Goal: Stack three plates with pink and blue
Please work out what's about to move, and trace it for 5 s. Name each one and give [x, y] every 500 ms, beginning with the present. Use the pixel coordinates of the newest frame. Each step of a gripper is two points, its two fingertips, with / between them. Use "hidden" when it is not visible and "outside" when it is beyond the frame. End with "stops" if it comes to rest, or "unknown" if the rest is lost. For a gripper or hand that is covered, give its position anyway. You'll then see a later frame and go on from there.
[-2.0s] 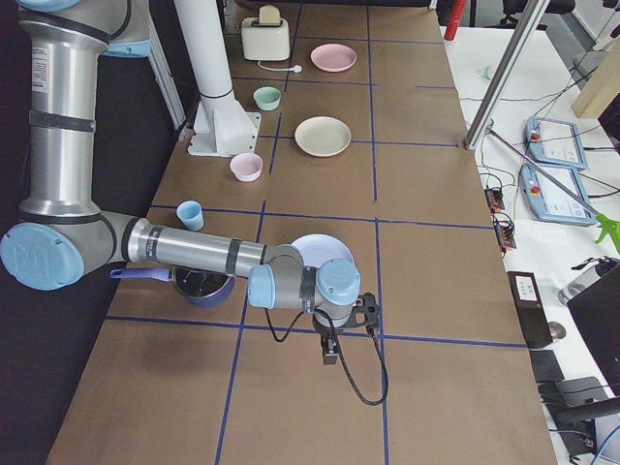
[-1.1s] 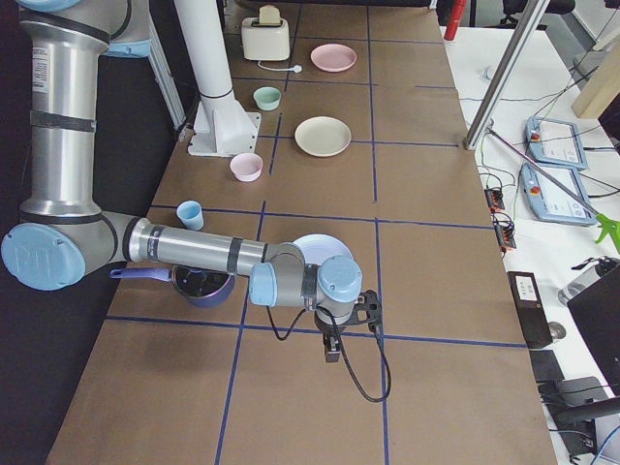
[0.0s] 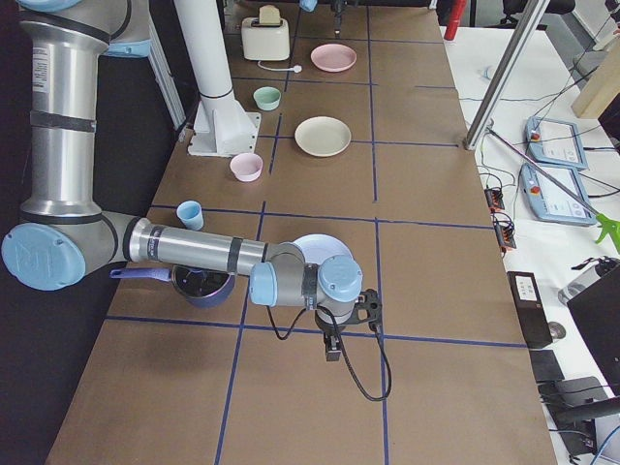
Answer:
pink plate: [333, 57] [333, 59] [333, 62] [338, 67] [349, 77] [345, 93] [335, 111] [326, 129] [323, 136] stops
robot's left gripper: [334, 41]/[333, 46] [329, 52]/[328, 57] [328, 57]/[328, 58] [335, 58]/[335, 59] [345, 67]/[345, 67] [331, 97]/[331, 97] [317, 114]/[317, 114] [316, 118]/[316, 119] [327, 102]/[327, 107] [349, 54]/[345, 62] [339, 14]/[335, 21]
robot's right gripper: [326, 318]/[329, 352] [325, 318]/[329, 352] [325, 318]/[328, 353] [325, 318]/[328, 352] [325, 318]/[328, 352] [325, 318]/[328, 353] [325, 319]/[328, 353] [325, 319]/[328, 353] [330, 309]/[335, 343] [336, 285]/[341, 318] [345, 273]/[348, 306]

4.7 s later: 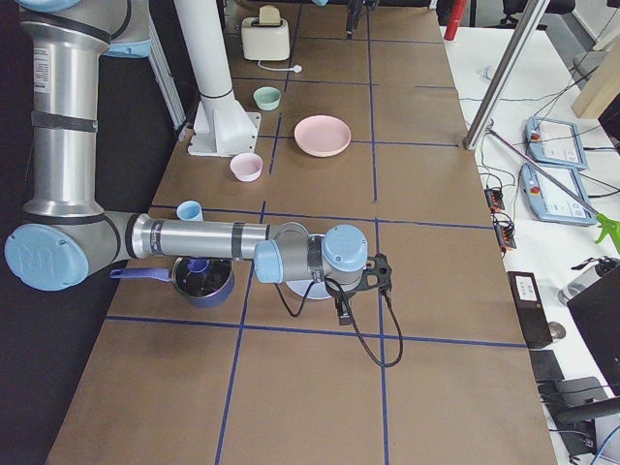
light blue plate: [320, 265] [320, 265] [320, 265] [321, 262] [323, 257] [325, 252] [331, 218] [340, 167] [339, 132] [324, 128] [323, 131]
robot's left gripper: [350, 38]/[345, 46] [330, 6]/[327, 13] [320, 0]/[318, 7] stops
robot's right gripper: [338, 282]/[342, 315] [347, 268]/[348, 301] [344, 265]/[344, 295] [337, 278]/[335, 307] [321, 292]/[320, 311] [320, 294]/[320, 296] [331, 248]/[331, 250] [339, 180]/[339, 182] [329, 150]/[329, 151] [315, 146]/[315, 147] [321, 148]/[320, 152]

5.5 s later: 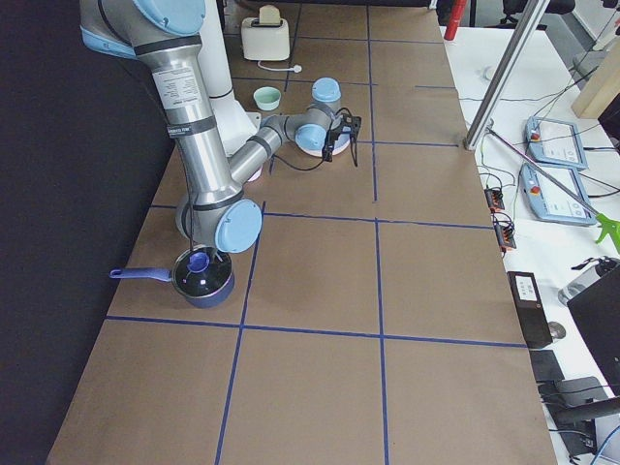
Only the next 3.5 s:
robot's right gripper: [334, 142]/[329, 161] [371, 185]/[371, 207] [367, 269]/[375, 299] [338, 304]/[344, 337] [332, 306]/[335, 340] [328, 305]/[330, 339] stops

